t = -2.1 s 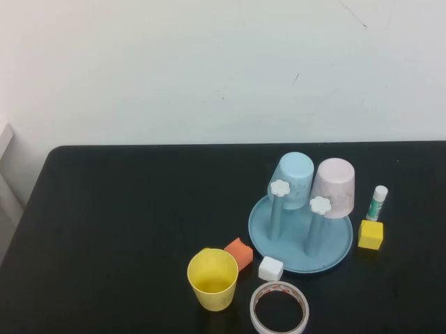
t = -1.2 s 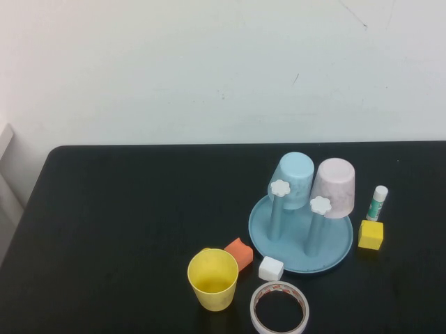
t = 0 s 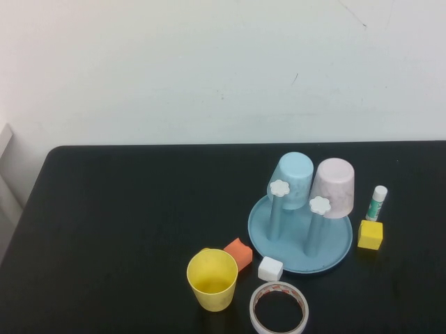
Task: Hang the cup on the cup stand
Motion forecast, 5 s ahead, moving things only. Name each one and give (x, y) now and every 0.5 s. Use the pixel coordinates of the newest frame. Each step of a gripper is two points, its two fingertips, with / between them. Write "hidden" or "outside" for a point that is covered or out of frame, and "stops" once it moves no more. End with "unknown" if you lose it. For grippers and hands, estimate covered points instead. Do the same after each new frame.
yellow plastic cup: (213, 278) (213, 278) (213, 278) (213, 278) (213, 278) (211, 285) (208, 256) (199, 215) (186, 169) (204, 148) (202, 142)
robot's left gripper: outside (36, 319)/(36, 319) (95, 248)/(95, 248) (167, 252)/(190, 271) (201, 263)/(227, 279) (212, 286)/(214, 287) (211, 251)/(211, 252) (151, 215)/(152, 216) (161, 145)/(162, 145) (183, 129)/(184, 129) (180, 122)/(181, 122)
robot's right gripper: outside outside outside outside outside outside outside outside outside outside (350, 112)/(357, 156)

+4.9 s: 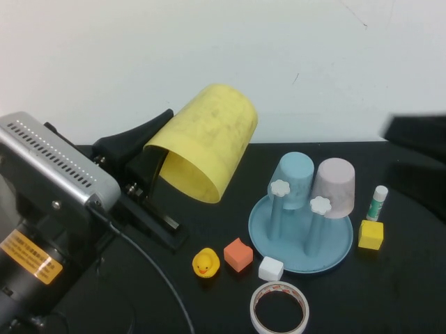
yellow plastic cup: (203, 143) (197, 137) (182, 124) (181, 122) (184, 121) (200, 110) (246, 116) (274, 129) (274, 151) (272, 167) (272, 172)
robot's left gripper: (182, 123)/(183, 124) (175, 119)/(176, 119) (160, 109)/(161, 110) (160, 107)/(160, 107) (157, 109)/(160, 111) (124, 133)/(161, 156) (87, 193)/(122, 225) (96, 230)/(127, 263) (97, 236)/(128, 269) stops
robot's right gripper: (381, 131)/(383, 174) (235, 84)/(256, 132) (183, 72)/(210, 122) (166, 63)/(194, 113) (164, 73)/(188, 113) (173, 59)/(206, 75) (215, 69)/(256, 44) (240, 137)/(275, 113) (248, 164)/(280, 143) (243, 160)/(274, 141) (249, 168)/(279, 149)

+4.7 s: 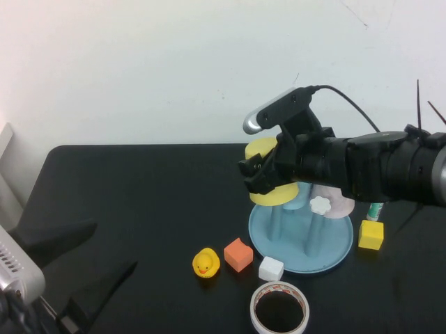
yellow plastic cup: (270, 171) (274, 173) (277, 175) (279, 181) (276, 207) stops
robot's left gripper: (98, 236)/(128, 269) (97, 235)/(128, 269) (98, 248)/(128, 282) (99, 258)/(127, 292) (101, 283)/(109, 293) outside outside stops
robot's right gripper: (244, 167)/(275, 148) (249, 168)/(279, 149) (259, 161)/(292, 145) (253, 170)/(286, 153) (251, 160)/(277, 147) (330, 143)/(330, 143) outside outside outside outside outside

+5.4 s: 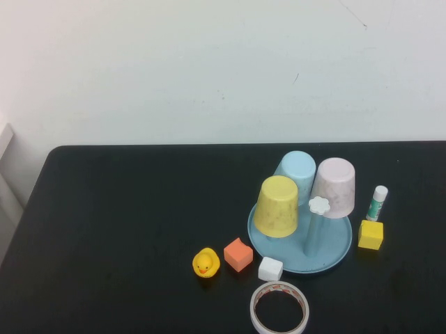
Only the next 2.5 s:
robot's left gripper: outside outside (4, 328)/(4, 328) outside outside outside

